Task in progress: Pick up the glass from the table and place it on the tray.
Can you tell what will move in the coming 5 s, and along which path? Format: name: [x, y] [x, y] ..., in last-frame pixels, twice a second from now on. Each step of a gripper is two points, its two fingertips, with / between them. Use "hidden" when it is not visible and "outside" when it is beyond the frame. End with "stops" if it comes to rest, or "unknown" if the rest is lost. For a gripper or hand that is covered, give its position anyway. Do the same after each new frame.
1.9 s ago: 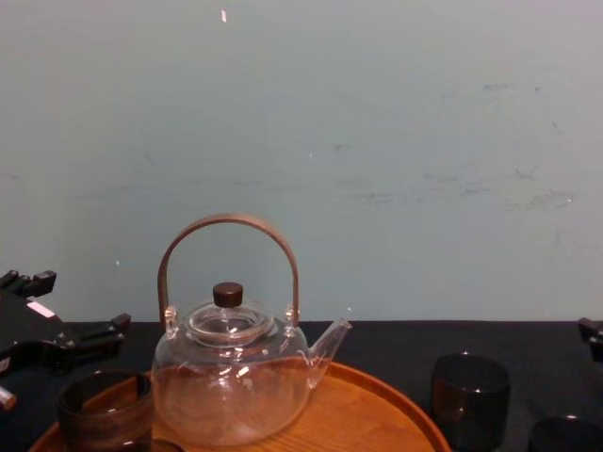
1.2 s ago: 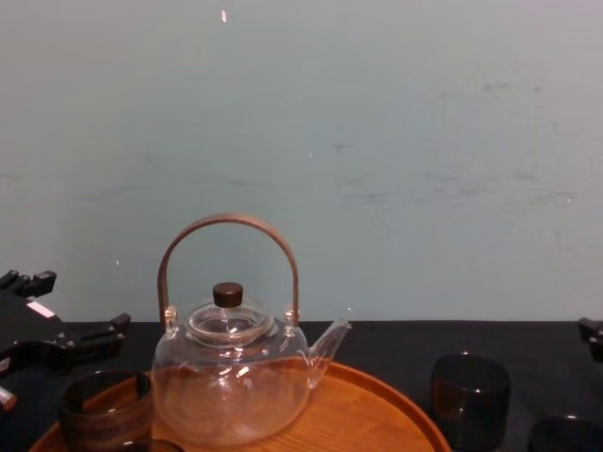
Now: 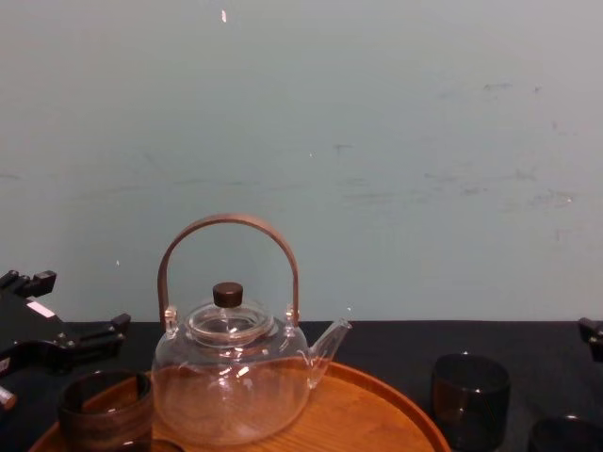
right gripper: [601, 287]/[582, 327] [601, 297]/[582, 338] [601, 332]/[588, 377] [601, 372]/[595, 424] outside outside outside outside outside outside [574, 440]/[535, 450]

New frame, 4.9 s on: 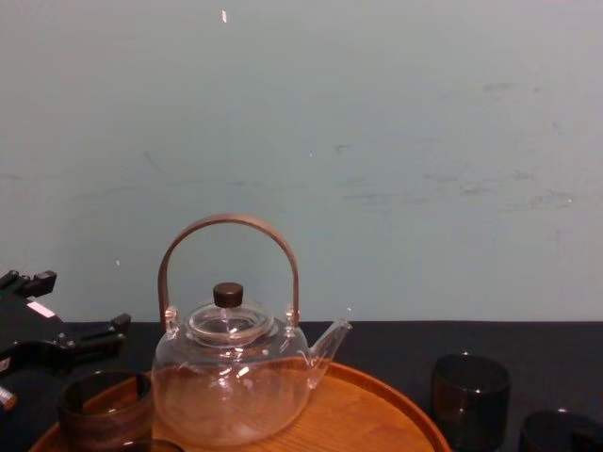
dark tinted glass cup: [562, 439] [561, 436] [559, 433] [533, 428] [485, 423] [415, 428] [366, 432] [327, 436] [303, 441] [301, 444] [298, 447]
right gripper: [575, 441]/[535, 450] [571, 437]/[532, 450] [568, 433]/[529, 450] [542, 422]/[501, 450] [495, 411]/[451, 450] [423, 419]/[380, 450] [375, 425]/[330, 450] [338, 435]/[294, 450] [315, 443]/[272, 450] [313, 449]/[271, 450] [313, 449]/[266, 450]

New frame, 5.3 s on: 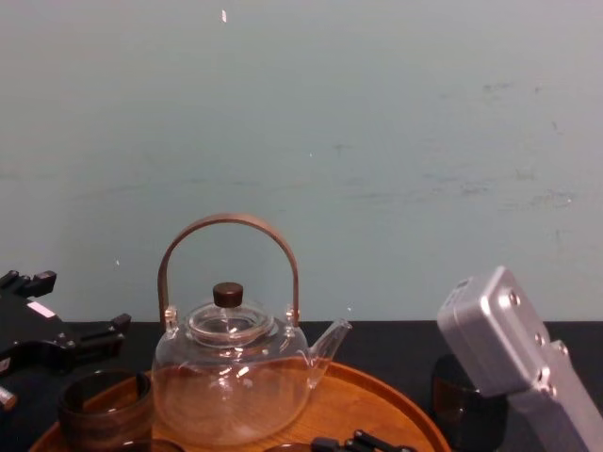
right gripper: [315, 446]/[262, 450] [341, 389]/[280, 441] [395, 350]/[330, 430] [505, 350]/[445, 416] [555, 417]/[499, 450] [560, 401]/[505, 440] [551, 378]/[496, 412] [524, 370]/[470, 403] [496, 363]/[444, 394] [490, 363]/[439, 394] [488, 365]/[439, 395]

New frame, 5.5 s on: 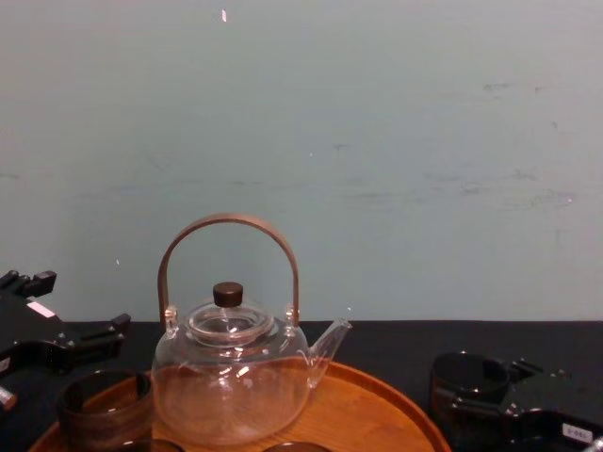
dark tinted glass cup: [468, 401] [468, 395] [458, 374] [420, 382] [390, 393] [373, 406] [372, 415] stops
right gripper: [486, 367]/[439, 396] [486, 362]/[438, 391] [475, 339]/[426, 372] [437, 343]/[389, 384] [407, 354]/[360, 396] [388, 367]/[341, 412] [389, 379]/[342, 427] [391, 377]/[340, 428] [395, 366]/[344, 417] [425, 319]/[372, 372] [492, 305]/[438, 357]

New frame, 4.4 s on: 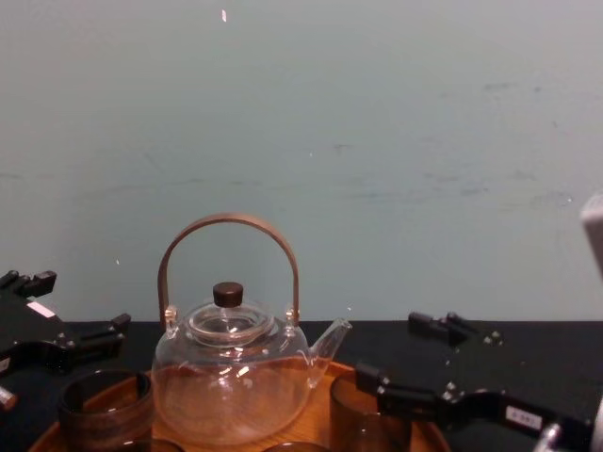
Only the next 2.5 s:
right gripper: [412, 323]/[359, 376] [479, 304]/[422, 356] [548, 310]/[500, 359] [601, 315]/[562, 362] stops

